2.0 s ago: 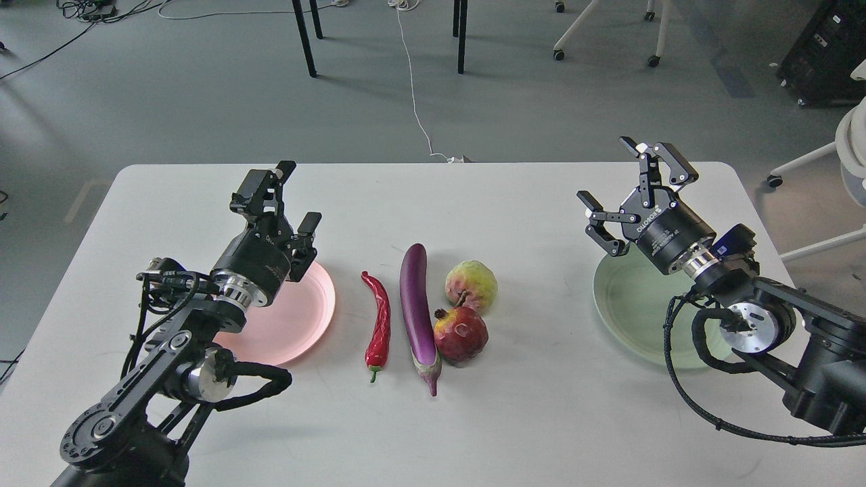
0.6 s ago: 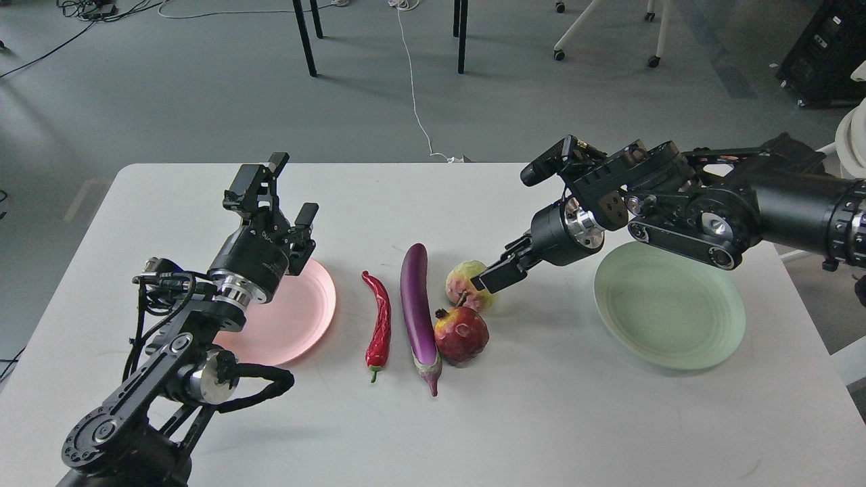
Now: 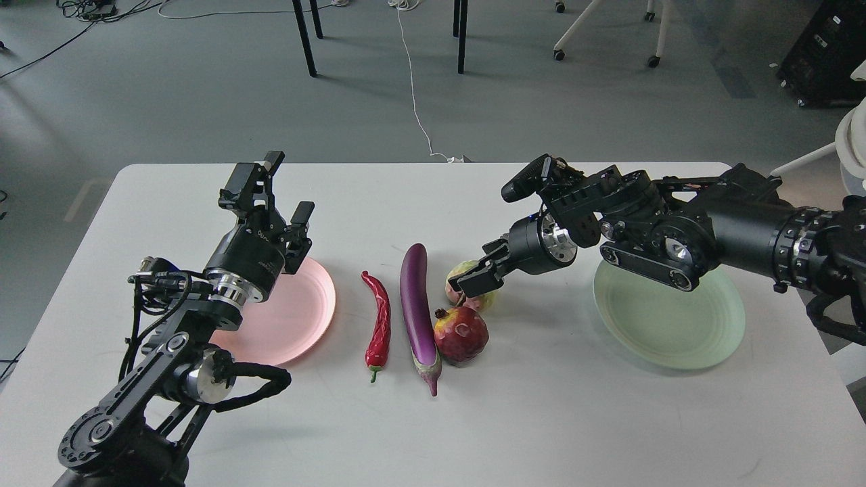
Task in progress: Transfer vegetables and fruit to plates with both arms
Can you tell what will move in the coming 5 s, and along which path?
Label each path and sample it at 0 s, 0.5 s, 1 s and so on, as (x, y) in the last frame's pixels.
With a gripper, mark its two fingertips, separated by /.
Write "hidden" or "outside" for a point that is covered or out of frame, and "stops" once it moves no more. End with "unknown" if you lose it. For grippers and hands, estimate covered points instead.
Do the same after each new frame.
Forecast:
yellow-pink peach: (471, 287) (471, 287) (482, 273) (559, 232) (654, 265) (672, 267) stops
red pomegranate: (461, 334) (461, 334) (461, 334) (461, 334) (461, 334) (461, 334) (461, 334) (461, 334) (461, 334) (460, 334) (569, 264)
robot's right gripper: (454, 286)/(485, 256) (449, 291)/(475, 267) (461, 278)/(473, 265) (565, 220)/(579, 207) (649, 270)/(664, 256) (657, 269)/(691, 236) (539, 268)/(565, 230) (470, 332)/(491, 290) (452, 343)/(470, 305) (456, 340)/(465, 322) (555, 272)/(566, 256)

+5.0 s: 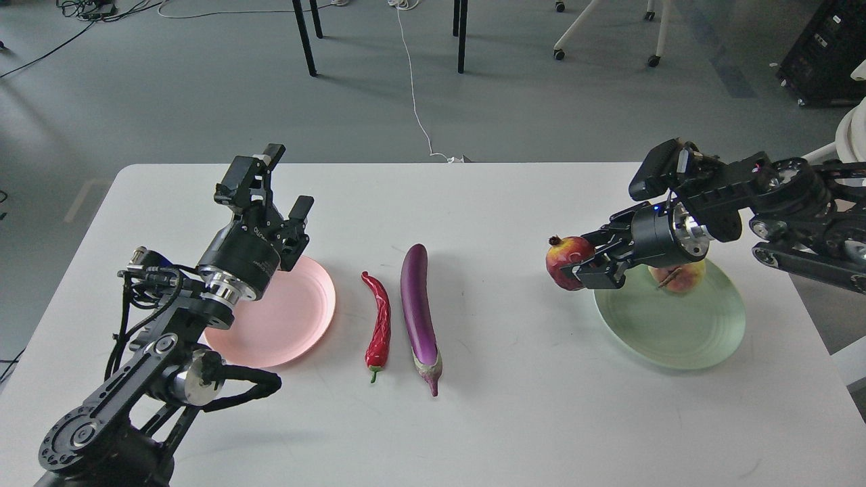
red pomegranate: (571, 262) (660, 288) (658, 310) stops
purple eggplant: (419, 317) (419, 317) (419, 317) (419, 317) (419, 317) (419, 317) (419, 317) (419, 317) (419, 317) (423, 318) (449, 317)
robot's left gripper: (284, 148)/(314, 196) (292, 152)/(322, 200) (293, 153)/(321, 200) (278, 140)/(310, 188) (350, 146)/(362, 188) (460, 222)/(420, 213) (425, 265)/(381, 247) (450, 286)/(404, 268) (438, 283)/(392, 267) (436, 295)/(422, 290) (464, 285)/(456, 285)
robot's right gripper: (558, 271)/(570, 255) (654, 294)/(668, 274) (654, 311)/(681, 273) (583, 164)/(608, 181) (642, 111)/(607, 163) (712, 127)/(664, 176) (717, 128)/(669, 177) stops

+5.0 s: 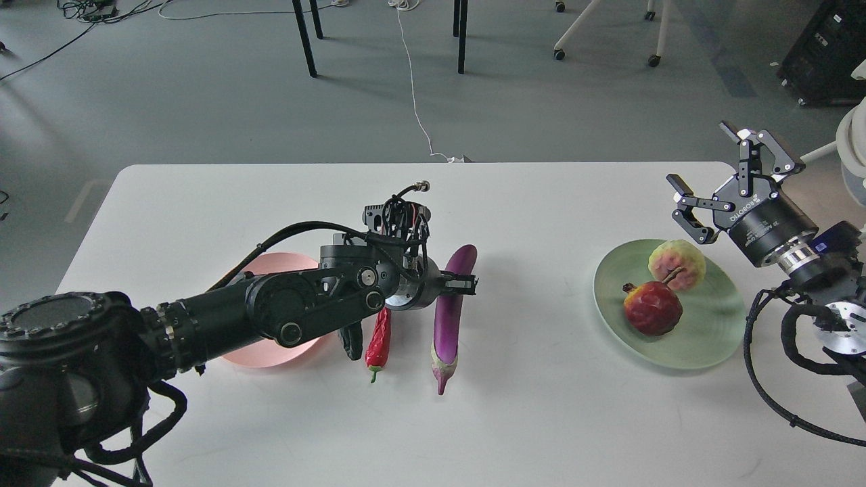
purple eggplant: (449, 317) (396, 237) (259, 278) (247, 311) (237, 314) (234, 314) hidden (234, 314) stops
robot's left gripper: (465, 284)/(457, 284) (428, 201)/(419, 200) (281, 251)/(271, 249) (275, 286)/(252, 283) (285, 275)/(244, 269) (390, 242)/(349, 230) (447, 295)/(406, 284) (423, 307)/(383, 295) (416, 318)/(375, 306) (400, 322)/(361, 312) (394, 322)/(384, 320)

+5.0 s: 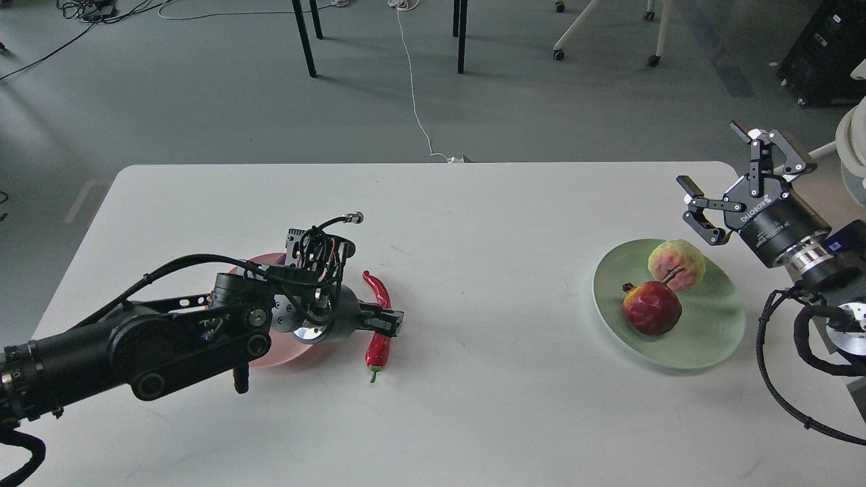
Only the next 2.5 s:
red chili pepper: (380, 325) (391, 324) (379, 309) (322, 295) (304, 309) (297, 312)
robot's left gripper: (394, 322)/(383, 319) (394, 326)/(390, 325) (427, 268)/(423, 267) (324, 284)/(315, 283) (323, 275)/(275, 273) (361, 106)/(349, 151)
robot's right gripper: (732, 124)/(682, 174) (732, 124)/(683, 174) (733, 123)/(683, 173) (732, 124)/(682, 174) (736, 112)/(686, 163) (726, 57)/(675, 112)

